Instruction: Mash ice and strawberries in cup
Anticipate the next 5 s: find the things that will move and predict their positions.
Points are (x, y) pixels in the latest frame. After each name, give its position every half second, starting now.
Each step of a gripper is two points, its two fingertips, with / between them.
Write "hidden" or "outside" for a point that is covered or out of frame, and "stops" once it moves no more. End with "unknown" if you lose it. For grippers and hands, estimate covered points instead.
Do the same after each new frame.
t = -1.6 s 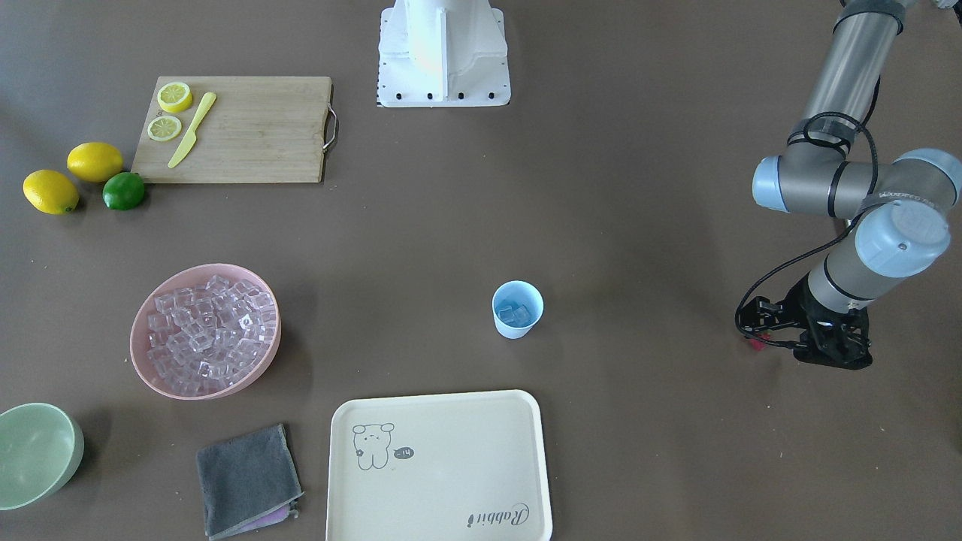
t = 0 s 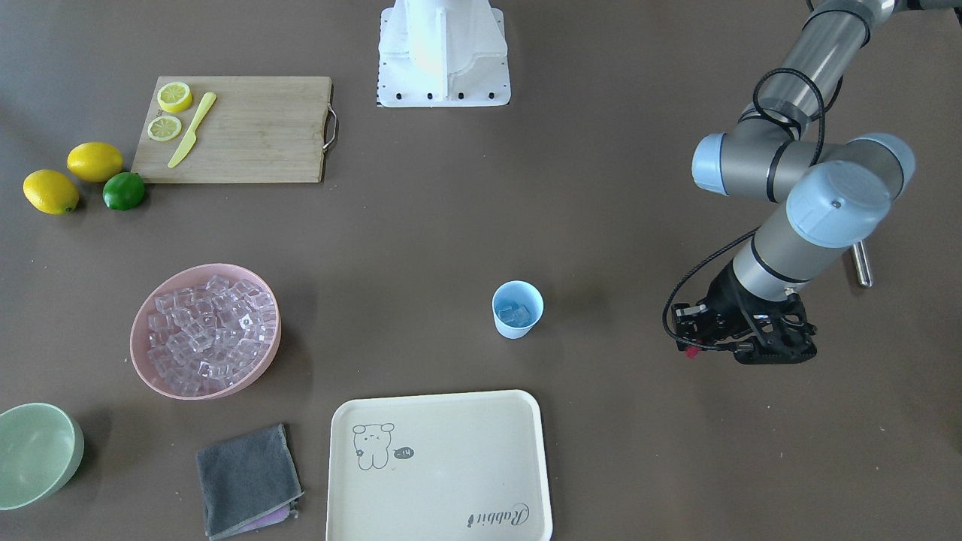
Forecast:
red strawberry: (691, 352) (631, 332) (571, 313) (520, 297) (519, 307) (518, 316) stops
robot's left gripper: (699, 345)/(680, 345) (567, 290)/(549, 292) (525, 281)/(507, 283) (526, 292)/(508, 294) (538, 301)/(516, 304) (599, 293)/(547, 299) (761, 280)/(710, 278) (885, 254)/(832, 250) (903, 256)/(855, 252) (890, 257)/(853, 253) (885, 255)/(854, 252)

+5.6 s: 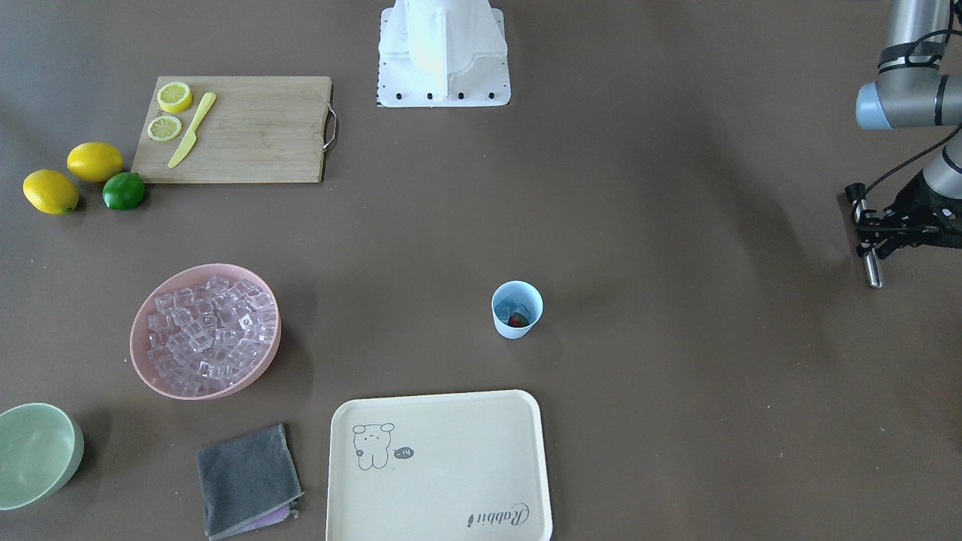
steel muddler with black tip: (864, 236) (863, 236) (861, 253) (857, 281) (853, 310) (807, 325) (709, 324) (613, 311) (565, 308) (549, 312) (548, 317)
robot's left gripper: (880, 256)/(858, 253) (876, 256)/(861, 254) (862, 259)/(847, 256) (864, 317)/(845, 312) (886, 354)/(863, 353) (835, 344)/(812, 345) (743, 337)/(719, 340) (624, 306)/(602, 310) (579, 313)/(558, 317) (561, 315)/(542, 319) (572, 315)/(551, 320)

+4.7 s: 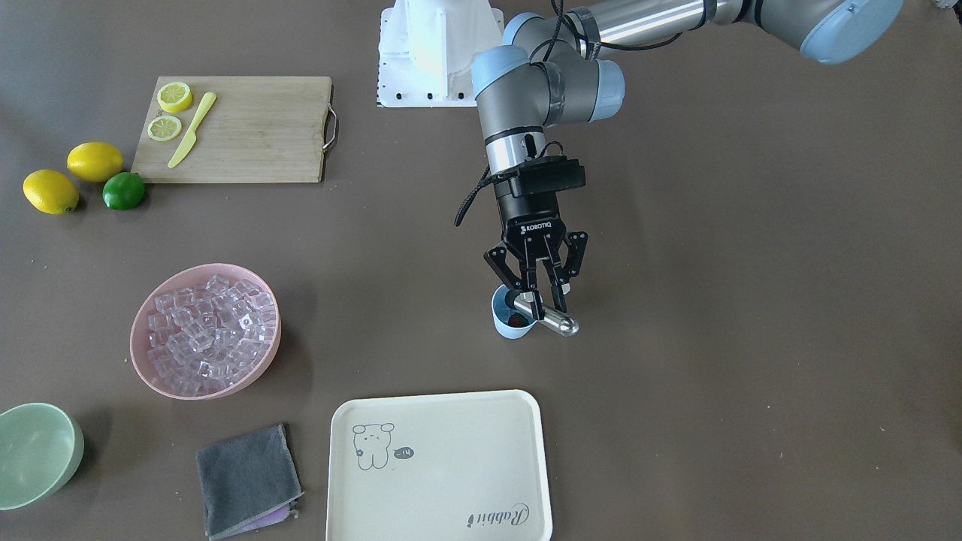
steel muddler with black tip: (543, 314) (552, 319) (561, 323) (558, 331) (575, 333) (649, 320) (743, 301) (838, 281) (872, 276) (866, 280) (859, 283)
robot's left gripper: (561, 316)/(542, 320) (585, 311)/(563, 316) (584, 325)/(563, 329) (567, 333)/(548, 337) (581, 335)/(559, 338) (736, 341)/(715, 345) (881, 308)/(861, 310) (906, 290)/(888, 290) (899, 296)/(860, 295) outside/(936, 279) outside

